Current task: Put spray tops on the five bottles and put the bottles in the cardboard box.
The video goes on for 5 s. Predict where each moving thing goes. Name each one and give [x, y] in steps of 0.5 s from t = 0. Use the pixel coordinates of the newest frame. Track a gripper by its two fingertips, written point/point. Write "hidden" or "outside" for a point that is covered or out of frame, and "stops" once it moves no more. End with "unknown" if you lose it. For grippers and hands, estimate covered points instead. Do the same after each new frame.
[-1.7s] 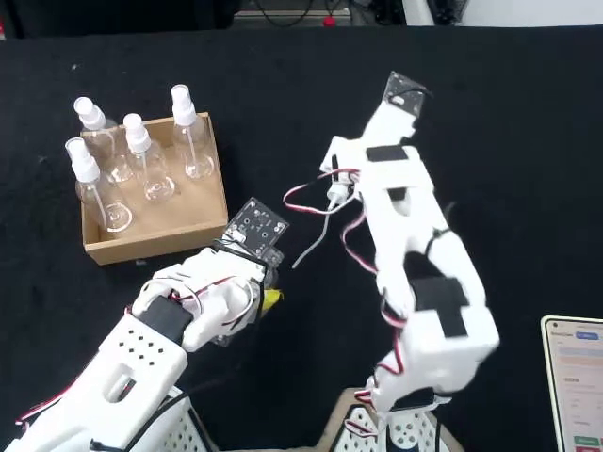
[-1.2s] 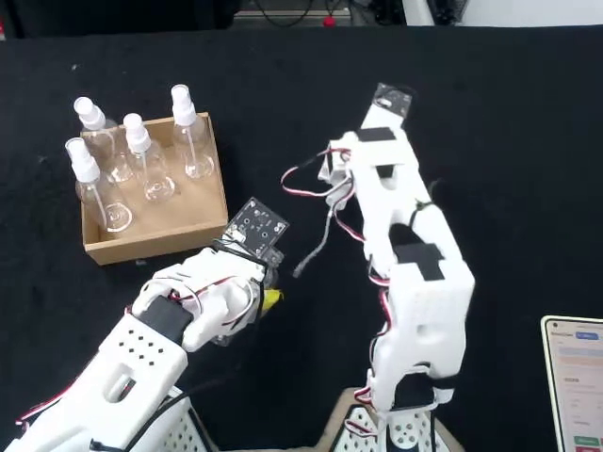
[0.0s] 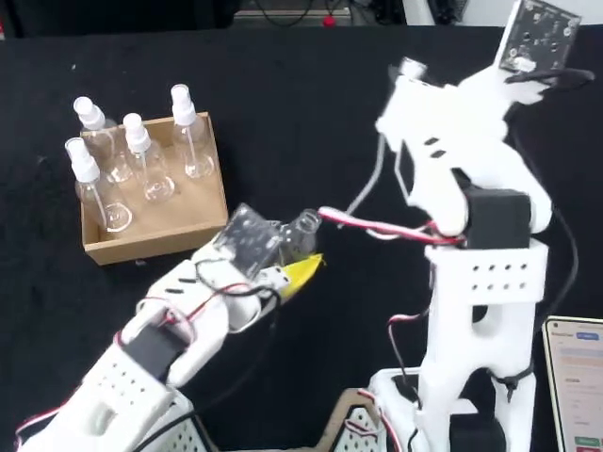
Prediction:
clear plastic bottle: [287, 253] [263, 250] [257, 245] stops
white spray top with tube: [392, 119] [361, 100] [307, 89] [277, 90] [264, 95] [251, 98] [251, 106] [258, 132] [260, 179] [263, 202] [259, 209]
left gripper: [280, 224]/[322, 255] [253, 220]/[299, 243] [242, 216]/[289, 233] [240, 215]/[288, 232] [241, 215]/[288, 232] [241, 215]/[288, 232] [240, 214]/[287, 231] [239, 214]/[287, 231] [239, 214]/[286, 232] [240, 216]/[287, 235] [239, 216]/[285, 237]
right gripper: [392, 68]/[421, 77] [358, 47]/[391, 51] [294, 37]/[328, 36] [256, 44]/[288, 38] [239, 53]/[270, 43] [223, 59]/[253, 47] [225, 67]/[255, 56] [236, 98]/[265, 89] [240, 153]/[269, 144] [249, 182]/[278, 171] [245, 193]/[272, 179]

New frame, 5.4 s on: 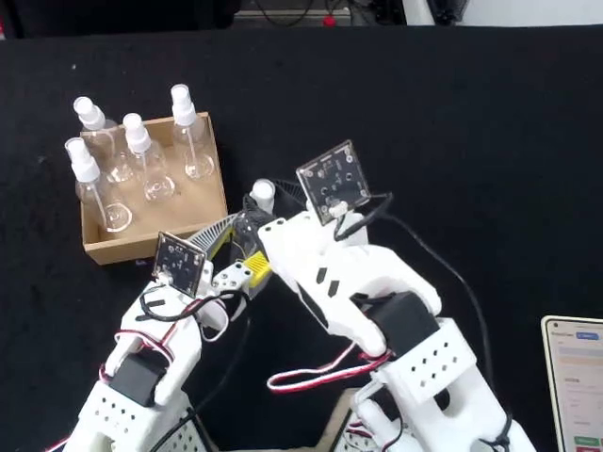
clear plastic bottle: [253, 246] [251, 245] [251, 245] [217, 216] [174, 180] [171, 171] [177, 169] [183, 167] [187, 175] [191, 177] [194, 180]
white spray top with tube: [258, 211] [260, 208] [259, 206] [215, 182] [161, 154] [159, 143] [169, 137] [179, 131] [184, 141] [188, 145] [192, 150]
left gripper: [238, 213]/[282, 238] [238, 213]/[282, 239] [238, 212]/[282, 238] [195, 187]/[249, 201] [142, 155]/[207, 156] [140, 147]/[203, 147] [151, 145]/[207, 146] [162, 143]/[212, 146] [169, 150]/[216, 153] [173, 153]/[220, 155] [176, 158]/[222, 160]
right gripper: [247, 195]/[273, 181] [247, 205]/[280, 184] [253, 192]/[284, 171] [285, 191]/[315, 177] [322, 194]/[353, 188] [334, 196]/[365, 192] [339, 197]/[370, 193] [345, 198]/[375, 195] stops

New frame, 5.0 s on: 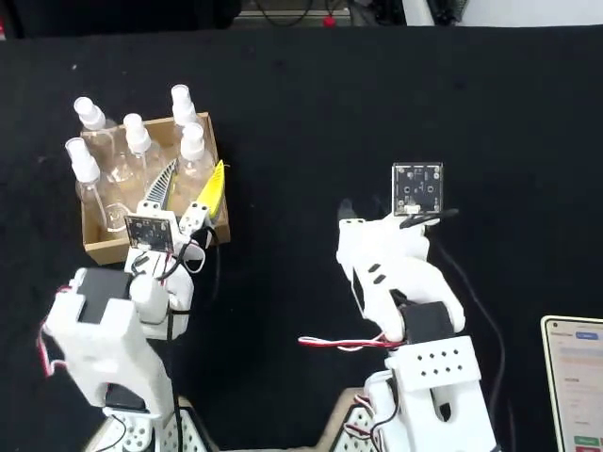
clear plastic bottle: [194, 180] [196, 182] [197, 189] stops
white spray top with tube: [192, 150] [195, 155] [200, 162] [199, 168] [199, 169] [191, 164] stops
left gripper: [176, 158]/[222, 160] [179, 163]/[223, 166] [181, 164]/[228, 168] [181, 164]/[228, 169] [181, 166]/[241, 175] [172, 167]/[233, 174] [169, 171]/[230, 180] [165, 185]/[228, 194] [139, 164]/[209, 170] [131, 146]/[206, 151] [131, 185]/[179, 186]

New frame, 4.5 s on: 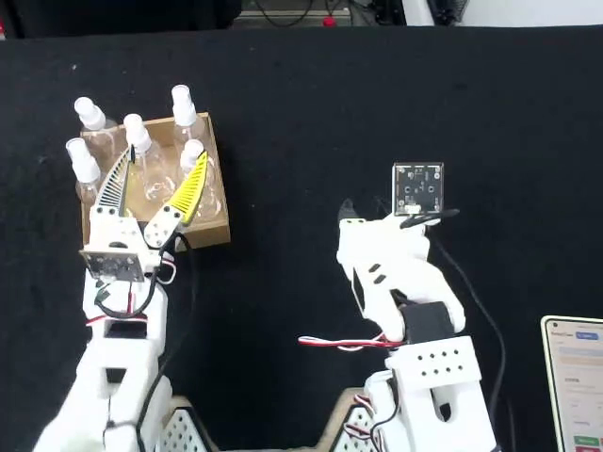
left gripper: [131, 146]/[206, 151] [131, 185]/[179, 186] [130, 224]/[152, 221] [151, 279]/[164, 278] [164, 307]/[174, 306] stops
right gripper: [347, 199]/[376, 196] [351, 206]/[372, 205] [354, 214]/[369, 214] [377, 247]/[388, 248] [387, 286]/[396, 288] [386, 302]/[396, 304] stops

